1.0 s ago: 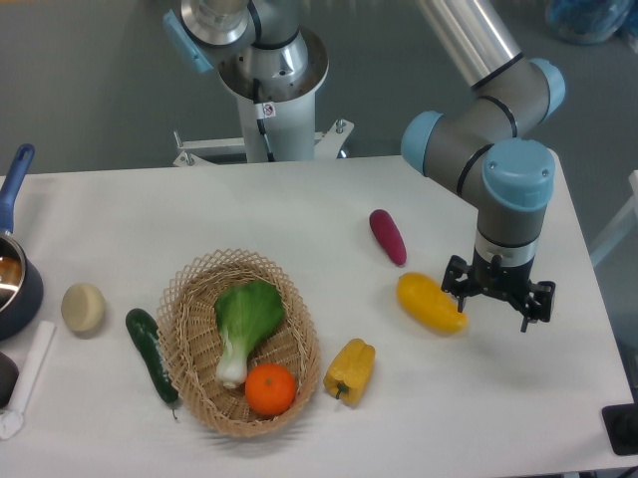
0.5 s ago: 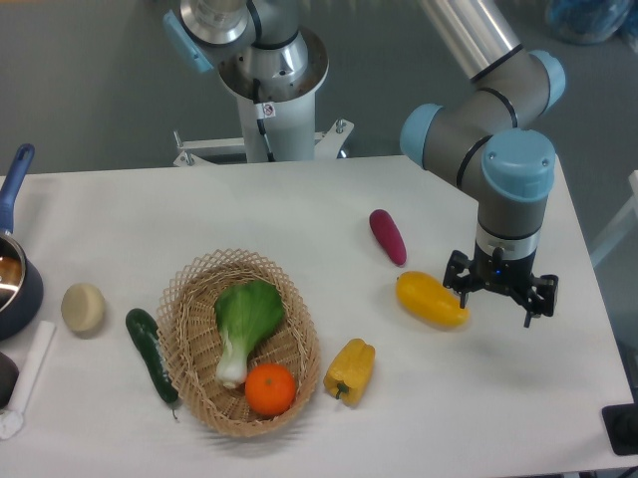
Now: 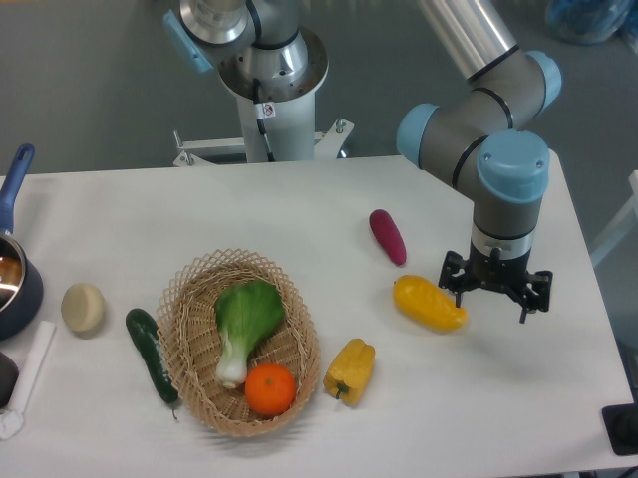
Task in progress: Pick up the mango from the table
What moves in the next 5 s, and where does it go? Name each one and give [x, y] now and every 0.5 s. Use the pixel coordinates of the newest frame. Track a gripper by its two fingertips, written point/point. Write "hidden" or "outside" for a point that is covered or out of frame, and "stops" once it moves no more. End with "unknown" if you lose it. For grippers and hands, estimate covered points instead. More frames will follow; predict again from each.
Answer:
yellow mango: [430, 303] [430, 303] [430, 303] [430, 303] [430, 303] [430, 303] [436, 304] [452, 308] [467, 311] [500, 325] [511, 315]
gripper: [523, 316]/[464, 303] [504, 304]/[447, 295] [497, 300]/[445, 315] [484, 319]/[441, 348] [477, 306]/[437, 337] [469, 296]/[432, 329] [460, 292]/[429, 319] [453, 293]/[425, 318] [458, 301]/[440, 317] [525, 325]/[498, 341] [536, 317]/[500, 320]

